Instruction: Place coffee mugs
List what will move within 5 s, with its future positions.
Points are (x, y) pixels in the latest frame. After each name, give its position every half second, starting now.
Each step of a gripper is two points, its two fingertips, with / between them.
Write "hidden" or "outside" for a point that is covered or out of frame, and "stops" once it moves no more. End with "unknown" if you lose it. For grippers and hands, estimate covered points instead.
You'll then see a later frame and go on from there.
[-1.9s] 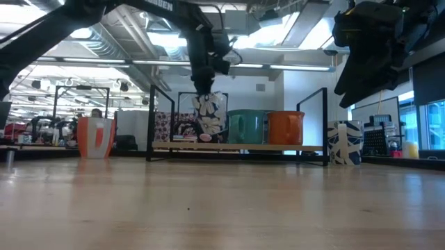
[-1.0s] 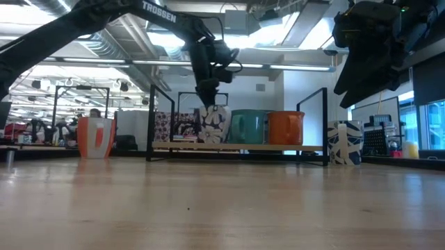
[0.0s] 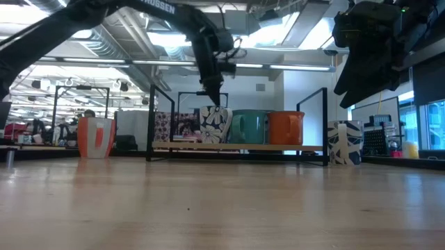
navy and white geometric mug: (345, 143) (345, 143) (345, 143) (345, 143) (345, 143) (345, 143) (345, 143) (348, 143) (355, 134) (346, 110) (311, 98)
robot's left gripper: (219, 105)/(219, 106) (220, 63)/(222, 62) (190, 33)/(191, 28) (167, 36)/(168, 28) (172, 46)/(173, 41) stops
robot's right gripper: (335, 96)/(342, 107) (331, 78)/(335, 92) (330, 61)/(333, 76) (335, 54)/(340, 68) (351, 67)/(359, 71) (357, 109)/(359, 108) (357, 130)/(351, 125) (355, 134)/(352, 132) (359, 128)/(359, 128) (370, 99)/(370, 99) (321, 72)/(321, 72)

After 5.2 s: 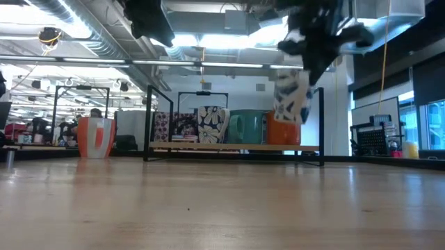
navy and white geometric mug: (293, 97) (296, 120) stops
robot's left gripper: (172, 45)/(173, 40) (173, 45)/(174, 39) (177, 41)/(178, 36) (177, 40)/(178, 35) (177, 40)/(178, 35) (169, 32)/(168, 16) (35, 18)/outside outside outside outside (166, 54)/(166, 53)
robot's right gripper: (310, 85)/(310, 85) (311, 108)/(311, 108) (309, 111)/(308, 111) (311, 111)/(303, 110) (302, 79)/(295, 79) (305, 7)/(301, 16) (344, 41)/(338, 50) (351, 57)/(347, 66) (352, 58)/(347, 66) (343, 60)/(340, 67) (335, 61)/(334, 67)

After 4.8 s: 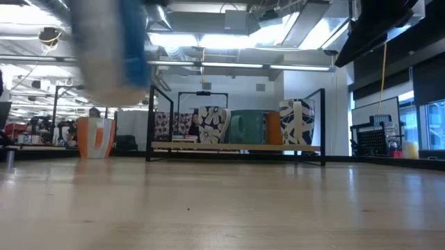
blue mug with white handle: (109, 47) (204, 70) (247, 101) (250, 120) (250, 120) (252, 121) stops
robot's left gripper: (120, 56)/(120, 56) (210, 61)/(210, 60) (243, 91)/(243, 91) (246, 106)/(246, 106) (247, 110)/(247, 110) (249, 108)/(251, 109) (249, 95)/(251, 95) (220, 45)/(222, 42) (152, 56)/(155, 54) (115, 84)/(120, 83) (101, 100)/(107, 99)

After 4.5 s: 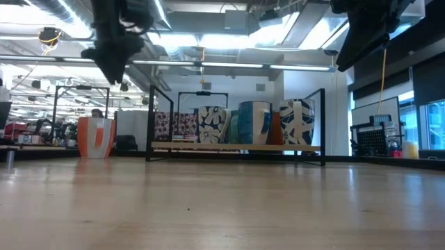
coral mug with white handle: (96, 138) (96, 138) (96, 138) (97, 137) (106, 131) (140, 103) (175, 76) (194, 78) (203, 100) (213, 122) (213, 122)
robot's left gripper: (115, 84)/(120, 83) (101, 100)/(107, 99) (111, 107)/(117, 107) (110, 123)/(115, 124) (110, 128)/(111, 129) (130, 72)/(131, 72) (183, 41)/(183, 40) (207, 74)/(208, 74) (217, 109)/(218, 109) (221, 113)/(224, 112) (223, 99)/(229, 97)

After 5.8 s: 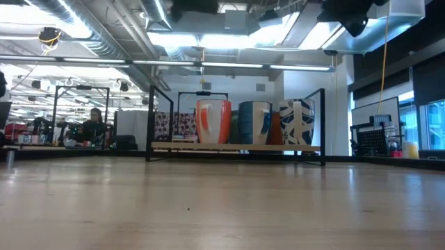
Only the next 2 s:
robot's left gripper: (218, 12)/(219, 9) (168, 26)/(167, 25) (144, 49)/(143, 49) (124, 57)/(123, 56) (117, 57)/(117, 57)
robot's right gripper: (321, 11)/(318, 20) (348, 8)/(346, 11) (363, 12)/(360, 16) (378, 13)/(374, 16) (367, 44)/(363, 47)

